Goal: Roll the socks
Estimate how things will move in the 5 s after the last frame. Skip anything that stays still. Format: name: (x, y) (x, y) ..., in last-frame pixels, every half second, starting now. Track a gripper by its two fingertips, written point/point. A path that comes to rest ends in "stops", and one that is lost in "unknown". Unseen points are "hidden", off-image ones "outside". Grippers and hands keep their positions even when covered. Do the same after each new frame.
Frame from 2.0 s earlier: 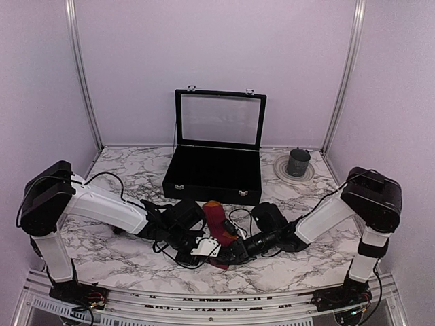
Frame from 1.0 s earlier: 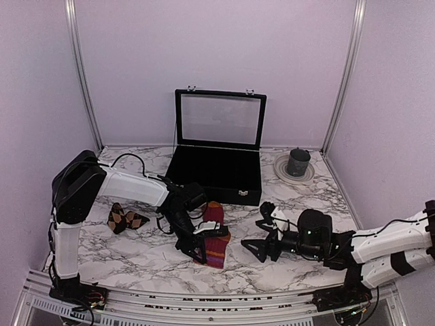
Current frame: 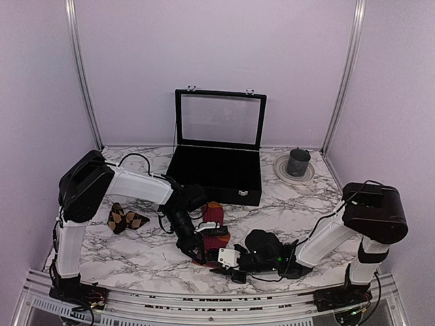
robot's left gripper: (203, 262)/(203, 263) (199, 252)/(196, 266) (202, 242)/(196, 264) (210, 245)/(205, 262) (208, 251)/(205, 260) (212, 254)/(212, 255) (213, 253)/(213, 254) (208, 257)/(208, 258) (208, 258)/(208, 258) (207, 257)/(206, 260) (196, 249)/(194, 264)
robot's right gripper: (211, 271)/(211, 263) (213, 262)/(213, 262) (217, 257)/(217, 257) (219, 255)/(219, 255) (219, 255)/(219, 255) (232, 256)/(236, 253) (236, 251)/(249, 228) (232, 260)/(240, 238) (221, 266)/(222, 251) (220, 261)/(220, 255) (219, 257)/(219, 255)

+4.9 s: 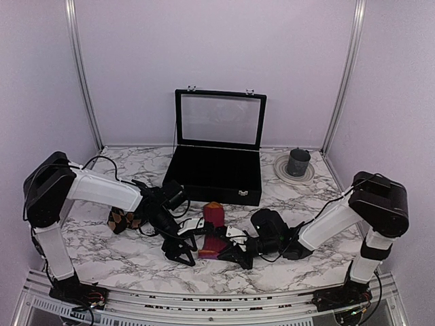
robot's left gripper: (196, 251)/(194, 265) (204, 251)/(199, 265) (213, 248)/(210, 259) (213, 249)/(211, 257) (208, 249)/(206, 259) (209, 249)/(205, 266) (212, 250)/(209, 263) (214, 255)/(213, 256) (214, 252)/(214, 252) (209, 255)/(209, 255) (208, 255)/(209, 256)
robot's right gripper: (219, 257)/(219, 256) (219, 253)/(219, 252) (219, 253)/(219, 252) (220, 254)/(221, 253) (223, 256)/(224, 256) (223, 257)/(223, 256) (223, 256)/(223, 256) (223, 257)/(224, 256) (240, 251)/(250, 241) (254, 234)/(272, 218) (227, 262)/(229, 246)

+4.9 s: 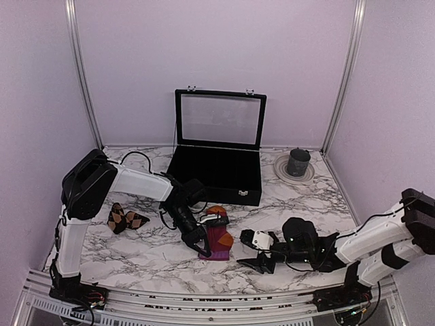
robot's left gripper: (208, 256)/(209, 256) (208, 255)/(208, 255) (201, 251)/(201, 259) (200, 244)/(196, 262) (208, 248)/(204, 261) (210, 249)/(208, 254) (205, 256)/(204, 257) (204, 259)/(204, 260) (206, 258)/(206, 259) (206, 258)/(206, 260) (199, 251)/(196, 264)
robot's right gripper: (238, 262)/(242, 244) (216, 263)/(216, 253) (217, 255)/(218, 253) (213, 254)/(213, 253) (215, 254)/(215, 254) (216, 253)/(217, 254) (231, 243)/(236, 241) (239, 235)/(256, 217) (225, 274)/(228, 252) (215, 267)/(215, 256) (218, 257)/(218, 255)

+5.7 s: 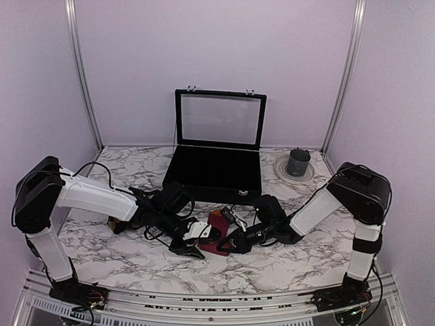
maroon sock with orange toe and heel: (217, 234) (217, 234) (215, 236) (213, 239) (212, 238) (211, 238) (206, 238) (200, 236) (201, 235) (205, 238) (215, 242)
robot's left gripper: (208, 244)/(204, 258) (212, 245)/(210, 251) (208, 248)/(208, 249) (207, 250)/(207, 251) (208, 249)/(208, 250) (206, 247)/(205, 253) (198, 237)/(194, 255) (196, 243)/(192, 256) (196, 246)/(195, 248) (200, 250)/(200, 252) (205, 252)/(205, 254)
robot's right gripper: (220, 250)/(220, 249) (220, 250)/(221, 249) (232, 247)/(243, 235) (239, 232)/(255, 215) (216, 257)/(219, 242) (213, 250)/(214, 248) (214, 251)/(214, 250) (201, 248)/(202, 248) (204, 248)/(206, 247) (204, 225)/(207, 224) (216, 233)/(218, 233)

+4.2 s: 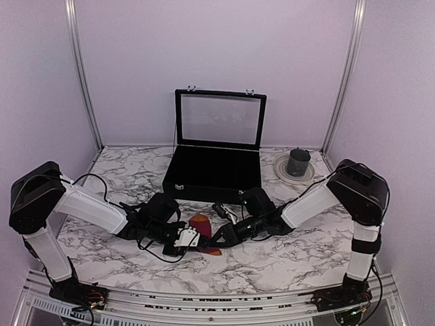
maroon sock with orange toe and heel: (203, 236) (206, 239) (218, 243) (221, 246) (219, 247) (218, 247) (215, 249) (217, 244) (216, 240) (215, 239) (216, 236)
robot's left gripper: (199, 248)/(198, 250) (202, 250)/(201, 252) (210, 253)/(210, 255) (213, 258)/(212, 259) (209, 254)/(208, 256) (206, 256)/(205, 258) (203, 249)/(200, 257) (201, 246)/(196, 261) (207, 249)/(203, 261) (208, 244)/(204, 258) (212, 245)/(211, 249)
robot's right gripper: (210, 243)/(213, 243) (203, 231)/(206, 230) (226, 235)/(229, 235) (234, 236)/(244, 221) (228, 268)/(232, 243) (213, 264)/(214, 258) (213, 263)/(213, 261) (219, 259)/(219, 257) (215, 255)/(216, 254) (215, 254)/(216, 254) (216, 250)/(219, 249)

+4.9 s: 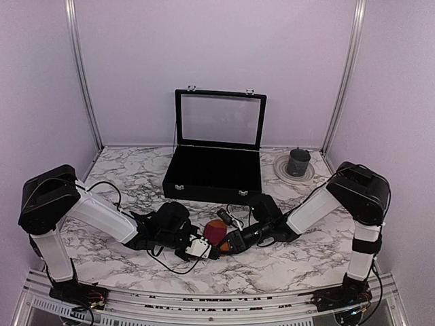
maroon sock with orange toe and heel: (216, 236) (215, 236) (213, 236) (211, 236) (208, 240) (205, 242) (205, 243) (206, 247) stops
robot's left gripper: (211, 246)/(210, 250) (210, 241)/(209, 244) (208, 241)/(208, 243) (206, 242)/(205, 246) (205, 243)/(203, 251) (195, 241)/(192, 254) (195, 238)/(192, 251) (197, 220)/(197, 230) (203, 232)/(202, 242) (208, 231)/(208, 240) (207, 229)/(207, 238)
robot's right gripper: (215, 252)/(218, 251) (227, 239)/(243, 231) (241, 235)/(258, 216) (213, 252)/(216, 233) (211, 249)/(211, 247) (213, 245)/(214, 244) (212, 247)/(213, 246) (214, 256)/(214, 254) (213, 258)/(214, 256) (207, 261)/(207, 259) (210, 255)/(211, 254)

